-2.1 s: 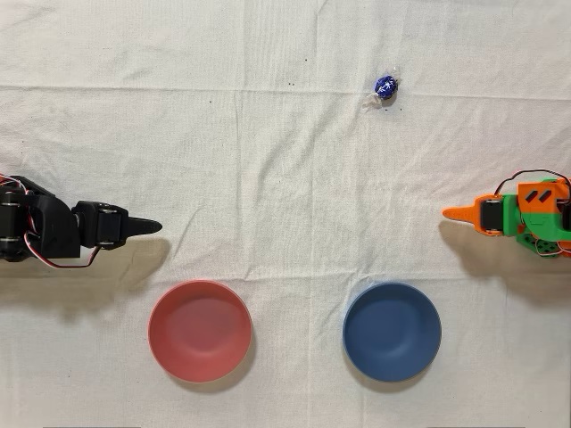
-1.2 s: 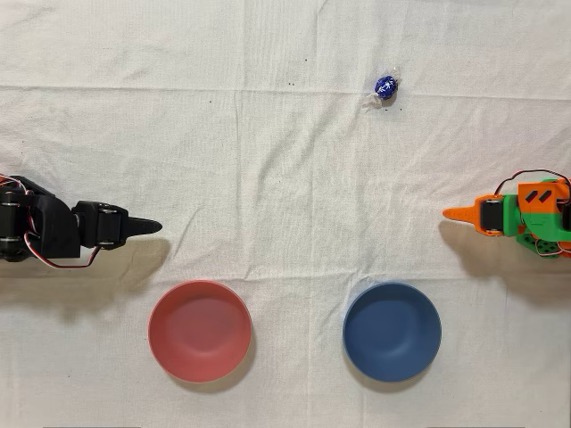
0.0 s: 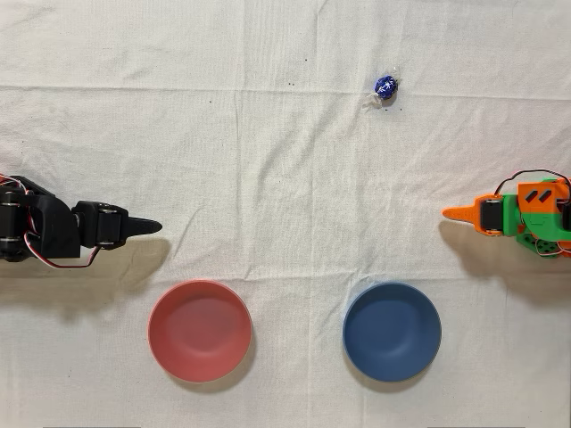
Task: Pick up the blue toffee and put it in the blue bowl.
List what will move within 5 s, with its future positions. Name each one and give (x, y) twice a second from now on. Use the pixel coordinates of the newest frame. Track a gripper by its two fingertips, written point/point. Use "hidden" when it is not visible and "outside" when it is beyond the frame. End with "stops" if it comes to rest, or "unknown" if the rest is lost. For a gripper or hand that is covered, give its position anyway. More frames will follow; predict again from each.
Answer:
gripper: (443, 214)/(443, 214) (443, 214)/(443, 214) (443, 214)/(443, 214) (446, 200)/(446, 200) (447, 157)/(447, 157) (441, 109)/(441, 109) (423, 81)/(420, 76) (422, 86)/(401, 61) (408, 94)/(386, 73) (401, 101)/(378, 81) (395, 99)/(373, 79)

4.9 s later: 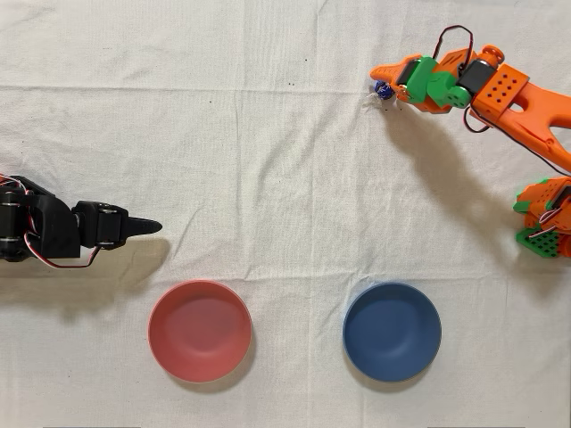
blue wrapped toffee: (385, 87) (385, 87) (386, 87) (386, 114) (386, 142) (388, 177) (394, 249) (401, 321) (395, 339) (379, 320) (373, 313)
gripper: (396, 97)/(374, 77) (392, 99)/(371, 81) (389, 98)/(378, 89) (396, 97)/(385, 88) (394, 115)/(382, 107) (392, 207)/(378, 205) (411, 302)/(399, 309) (413, 347)/(403, 357) (407, 341)/(397, 351) (401, 332)/(381, 350) (400, 318)/(391, 324)

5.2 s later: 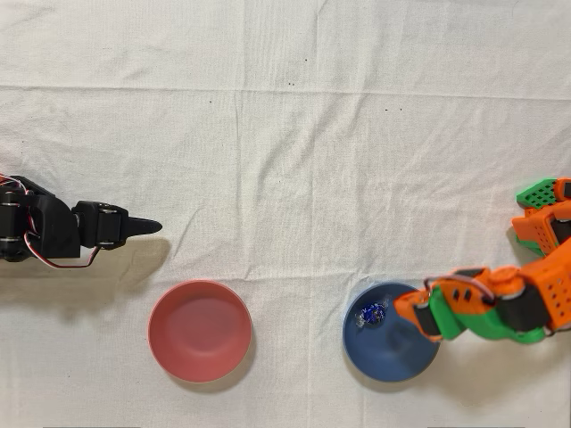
gripper: (399, 301)/(398, 301) (417, 228)/(417, 228) (443, 216)/(443, 216) (434, 214)/(434, 214) (429, 215)/(429, 215) (442, 216)/(442, 216) stops

